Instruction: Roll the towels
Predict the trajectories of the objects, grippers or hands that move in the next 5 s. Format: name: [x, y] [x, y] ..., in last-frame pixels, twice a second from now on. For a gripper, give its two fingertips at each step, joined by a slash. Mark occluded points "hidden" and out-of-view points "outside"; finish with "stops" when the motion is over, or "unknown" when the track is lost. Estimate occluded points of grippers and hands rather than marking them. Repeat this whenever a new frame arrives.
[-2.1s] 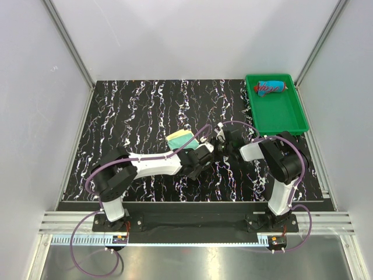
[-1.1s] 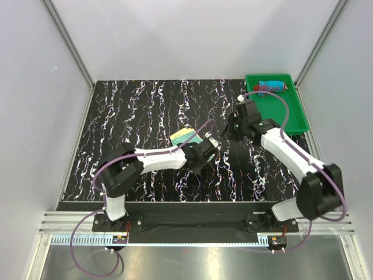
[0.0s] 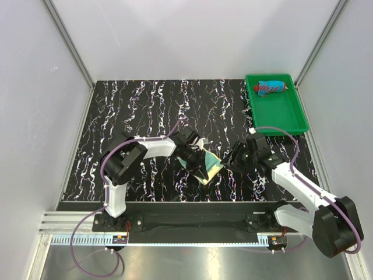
yellow and teal towel: [202, 164] [200, 164] [198, 165] [197, 166] [198, 168] [199, 170] [200, 171] [200, 172] [195, 165] [191, 162] [192, 162]
left gripper: [205, 179]/[208, 176] [206, 177]/[209, 174] [207, 176]/[210, 174] [207, 177]/[210, 174] [210, 176]/[214, 172] [212, 175]/[218, 169] [214, 176]/[220, 169] [213, 180]/[219, 173] [211, 184]/[218, 177] [214, 187]/[220, 180] [217, 187]/[223, 179]
right gripper: [221, 163]/[228, 169] [215, 166]/[223, 171] [211, 166]/[219, 171] [209, 166]/[216, 170] [210, 163]/[217, 168] [211, 160]/[219, 166] [212, 159]/[219, 165] [210, 158]/[218, 164] [207, 150]/[214, 154] [207, 148]/[214, 151] [209, 148]/[216, 151]

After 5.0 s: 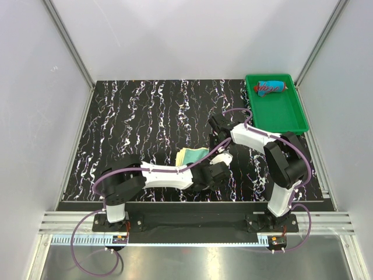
left gripper: [217, 187]/[223, 179] [219, 184]/[225, 177] [216, 185]/[222, 177] [209, 186]/[216, 178] [193, 179]/[198, 173] [193, 178]/[197, 174] [192, 177]/[195, 174] [192, 177]/[196, 174] [190, 176]/[194, 172] [191, 177]/[196, 170] [201, 185]/[207, 176]
right gripper: [209, 148]/[216, 151] [210, 148]/[217, 151] [209, 148]/[216, 151] [221, 130]/[229, 135] [216, 142]/[228, 148] [205, 160]/[215, 166] [198, 164]/[207, 170] [194, 165]/[203, 171] [196, 164]/[204, 168] [199, 163]/[206, 165] [205, 158]/[211, 161]

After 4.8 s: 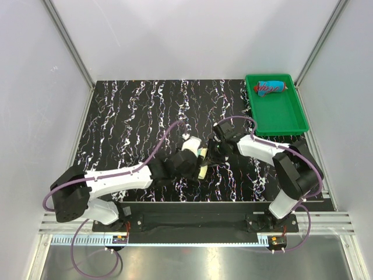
left gripper: [195, 179]/[199, 170] [207, 189]/[214, 180] [214, 191]/[220, 182] [215, 191]/[221, 183] [210, 189]/[216, 180] [199, 181]/[204, 173] [196, 175]/[200, 170] [194, 171]/[197, 168] [192, 172]/[196, 169] [191, 172]/[196, 167] [199, 179]/[205, 170]
right gripper: [202, 163]/[208, 165] [207, 153]/[214, 157] [207, 154]/[214, 157] [209, 153]/[216, 157] [217, 147]/[224, 153] [222, 141]/[231, 147] [211, 151]/[222, 158] [201, 161]/[212, 168] [197, 163]/[208, 168] [195, 162]/[205, 166] [197, 157]/[205, 162]

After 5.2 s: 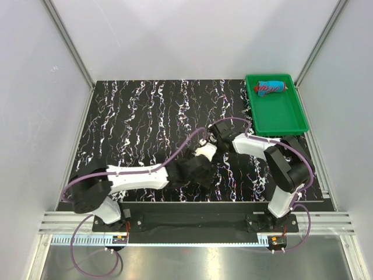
yellow and teal towel: hidden [193, 163] [192, 163] [187, 161] [179, 160] [178, 161] [181, 164] [180, 164] [179, 164] [178, 163] [216, 113]
left gripper: [206, 186]/[212, 175] [211, 187]/[218, 177] [212, 188]/[218, 179] [200, 185]/[206, 176] [181, 177]/[186, 169] [177, 174]/[183, 169] [178, 175]/[185, 170] [177, 176]/[184, 170] [176, 176]/[184, 170] [176, 177]/[184, 170] [179, 178]/[183, 173]
right gripper: [199, 153]/[206, 159] [201, 152]/[207, 158] [201, 151]/[207, 156] [204, 146]/[213, 151] [210, 143]/[222, 149] [200, 153]/[211, 160] [187, 160]/[197, 167] [181, 162]/[192, 168] [177, 163]/[188, 167] [177, 163]/[186, 166] [214, 113]/[224, 120]

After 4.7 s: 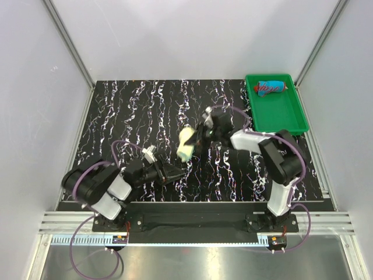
yellow and teal towel: [186, 144] [244, 86] [272, 93] [275, 100] [275, 96] [274, 95] [271, 97] [269, 97] [268, 98] [267, 102] [267, 106]
right gripper: [185, 143]/[195, 149] [241, 86]/[250, 95] [269, 93]/[274, 101] [272, 100]/[276, 107] [273, 95]/[275, 104] [272, 94]/[274, 104] [269, 95]/[272, 107] [265, 96]/[268, 109] [265, 91]/[265, 101] [264, 91]/[263, 98] [260, 94]/[262, 100]

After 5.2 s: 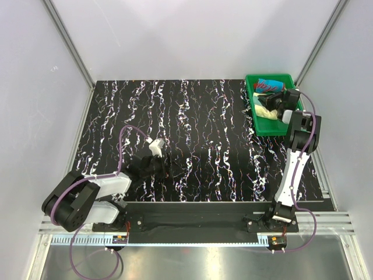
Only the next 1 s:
right gripper: [258, 96]/[261, 102] [260, 88]/[264, 96] [269, 73]/[277, 84]

